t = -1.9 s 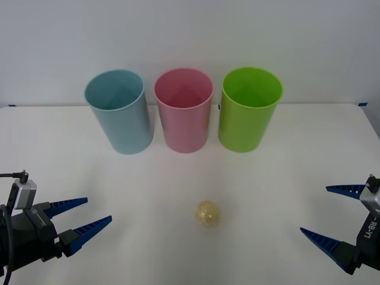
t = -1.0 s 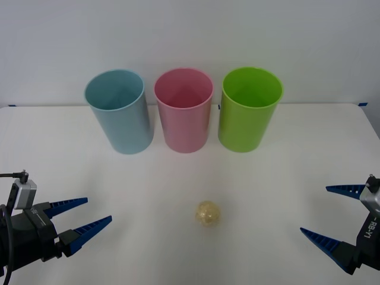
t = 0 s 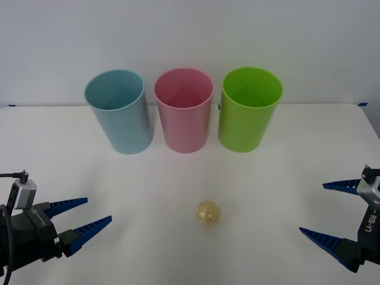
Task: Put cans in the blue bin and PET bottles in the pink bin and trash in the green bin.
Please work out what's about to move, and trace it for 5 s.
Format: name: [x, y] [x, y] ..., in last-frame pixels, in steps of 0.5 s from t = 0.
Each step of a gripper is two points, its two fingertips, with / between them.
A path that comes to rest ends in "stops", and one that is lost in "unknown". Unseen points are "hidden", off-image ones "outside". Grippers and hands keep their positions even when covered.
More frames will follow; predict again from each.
robot's right gripper: [304, 229]/[325, 188] [285, 218]/[301, 177] [271, 218]/[285, 176] [252, 221]/[259, 178] [232, 221]/[237, 181] [226, 224]/[230, 186] [211, 229]/[217, 193] [203, 229]/[210, 194] [200, 231]/[208, 197] [201, 231]/[208, 196] [200, 231]/[206, 200]

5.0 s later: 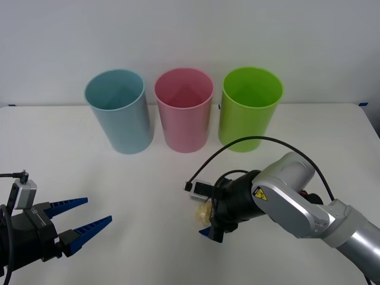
crumpled yellowish tape ball: [208, 213] [208, 211] [216, 203] [230, 191] [252, 165] [262, 110] [272, 66] [267, 62] [261, 61] [257, 66] [256, 69]
robot's right gripper: [200, 231]/[206, 200] [203, 217]/[204, 212] [202, 213]/[202, 210] [225, 196]/[226, 193] [241, 173]/[242, 169] [243, 109]/[245, 106] [261, 59]/[264, 57] [256, 58]/[259, 56] [252, 63]/[254, 62] [251, 69]/[253, 68] [248, 72]/[250, 70]

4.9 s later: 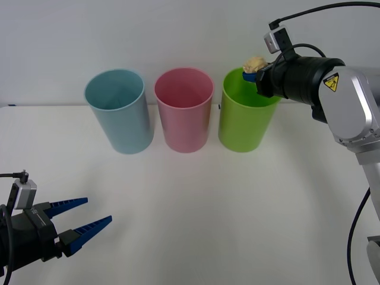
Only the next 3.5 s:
robot's right gripper: [248, 71]/[251, 69] [242, 75]/[254, 68] [233, 79]/[263, 60] [230, 55]/[262, 36] [239, 79]/[270, 56] [251, 160]/[273, 128] [265, 200]/[281, 164] [273, 218]/[285, 180]

